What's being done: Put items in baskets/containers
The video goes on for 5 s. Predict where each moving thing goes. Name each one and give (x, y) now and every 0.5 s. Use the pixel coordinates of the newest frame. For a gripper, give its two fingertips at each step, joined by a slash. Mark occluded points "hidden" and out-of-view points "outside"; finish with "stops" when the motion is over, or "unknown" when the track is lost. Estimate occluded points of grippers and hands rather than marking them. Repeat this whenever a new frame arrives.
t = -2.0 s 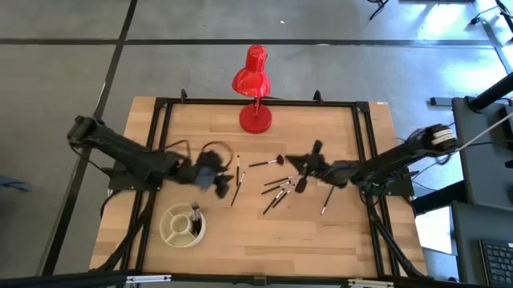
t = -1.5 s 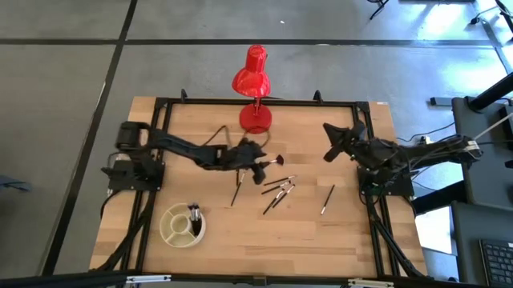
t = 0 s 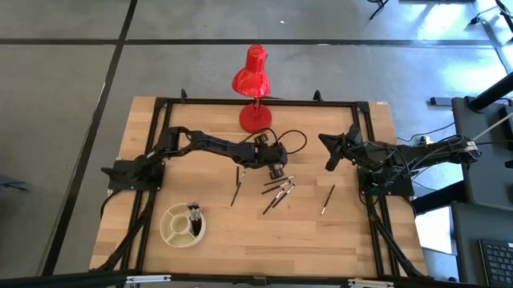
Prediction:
fan makeup brush: (261, 162) hidden hidden (208, 199) (205, 205) (200, 211) (197, 214) hidden (196, 214) stops
short thin black brush: (238, 170) hidden (238, 170) (238, 170) (238, 170) (238, 170) (238, 170) (238, 170) (237, 171) (233, 172) (228, 174)
robot's left gripper: (277, 155)/(277, 155) (247, 165)/(247, 165) (218, 184)/(218, 184) (211, 194)/(211, 194) (210, 202)/(210, 202) (203, 208)/(206, 212) (200, 203)/(207, 211) (218, 167)/(226, 172) (235, 157)/(240, 160) (235, 158)/(240, 161) (244, 159)/(247, 162)

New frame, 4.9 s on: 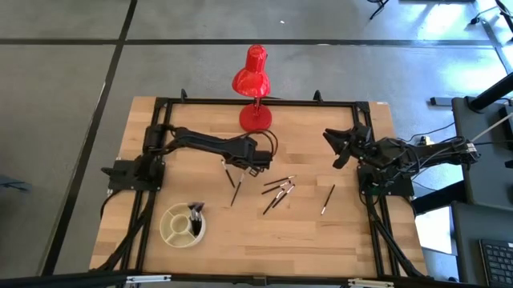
long thin black brush: (238, 189) (237, 189) (237, 189) (230, 184) hidden hidden hidden hidden hidden (197, 218) (197, 218)
robot's left gripper: (239, 156)/(243, 159) (247, 170)/(251, 174) (241, 170)/(244, 173) (239, 169)/(239, 169) (221, 160)/(222, 160) (213, 181)/(213, 181) (208, 193)/(208, 193) (203, 196)/(204, 197) (209, 185)/(214, 188) (211, 159)/(220, 161) (209, 162)/(221, 162)

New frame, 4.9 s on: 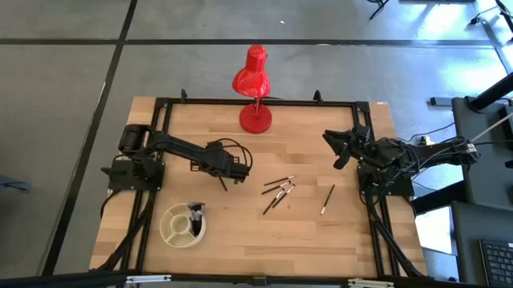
short thin black brush: (220, 177) (217, 177) (213, 177) (211, 177) hidden hidden hidden hidden (196, 218) stops
robot's left gripper: (208, 161)/(221, 161) (207, 165)/(215, 164) (213, 165)/(214, 165) (215, 151)/(215, 151) (215, 181)/(215, 181) (212, 195)/(213, 195) (206, 202)/(207, 202) (205, 194)/(210, 198) (248, 175)/(253, 180) (287, 168)/(291, 173) (295, 169)/(297, 175)
robot's right gripper: (322, 135)/(324, 132) (322, 133)/(324, 130) (323, 133)/(325, 129) (323, 133)/(325, 129) (322, 133)/(324, 130) (322, 133)/(324, 130) (322, 133)/(324, 130) (322, 133)/(324, 130) (326, 129)/(328, 125) (341, 116)/(345, 113) (342, 116)/(346, 113)

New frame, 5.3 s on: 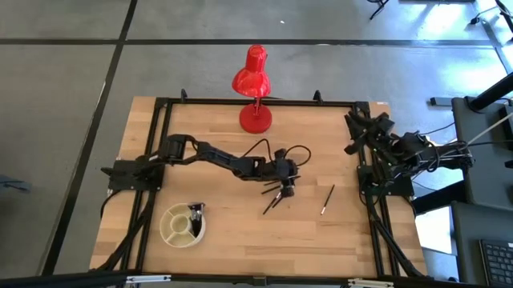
thin black and silver brush: (280, 180) (280, 180) (280, 180) (280, 180) (280, 180) (279, 178) (276, 177) (272, 178) (271, 179) (265, 178) (254, 175)
robot's left gripper: (298, 170)/(299, 176) (282, 166)/(284, 171) (247, 174)/(249, 177) (248, 169)/(250, 172) (249, 168)/(251, 172) (249, 171)/(250, 175) (258, 172)/(259, 176) (270, 174)/(271, 183) (270, 176)/(271, 177) (266, 175)/(267, 176) (257, 171)/(257, 172)
robot's right gripper: (341, 117)/(344, 114) (320, 143)/(322, 138) (305, 159)/(306, 154) (301, 171)/(301, 165) (294, 179)/(293, 175) (295, 176)/(295, 174) (287, 172)/(287, 172) (280, 177)/(280, 177) (280, 177)/(280, 177) (281, 168)/(282, 161) (280, 158)/(282, 151)

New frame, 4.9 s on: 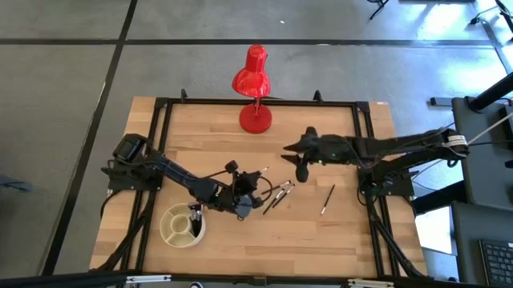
thin black and silver brush: (256, 175) (251, 172) (260, 168) (265, 173) (263, 178) (262, 183) (261, 187) (244, 193) (209, 201) (202, 207) (199, 212)
robot's left gripper: (260, 172)/(260, 173) (251, 166)/(252, 166) (264, 166)/(265, 166) (266, 170)/(267, 171) (267, 176)/(269, 179) (266, 179)/(268, 184) (267, 185)/(267, 186) (248, 191)/(248, 191) (213, 198)/(213, 199) (203, 215)/(203, 216) (200, 205)/(201, 207)
robot's right gripper: (282, 154)/(285, 147) (275, 174)/(275, 167) (259, 184)/(258, 176) (249, 188)/(249, 183) (249, 191)/(249, 190) (252, 197)/(252, 197) (253, 199)/(253, 198) (254, 203)/(253, 196) (254, 201)/(253, 192) stops

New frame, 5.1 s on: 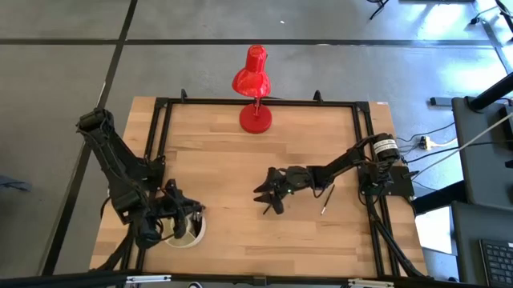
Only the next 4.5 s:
robot's left gripper: (200, 204)/(201, 207) (197, 203)/(200, 211) (194, 204)/(198, 211) (201, 195)/(205, 203) (218, 182)/(222, 190) (235, 185)/(238, 193) (235, 187)/(238, 195) (235, 189)/(238, 197) (235, 190)/(238, 198) (238, 192)/(241, 200)
robot's right gripper: (253, 198)/(253, 191) (267, 188)/(269, 180) (278, 185)/(280, 176) (302, 192)/(303, 183) (326, 209)/(325, 199) (324, 213)/(320, 205) (324, 215)/(321, 210) (323, 220)/(320, 214) (320, 217)/(320, 217) (289, 209)/(289, 209)

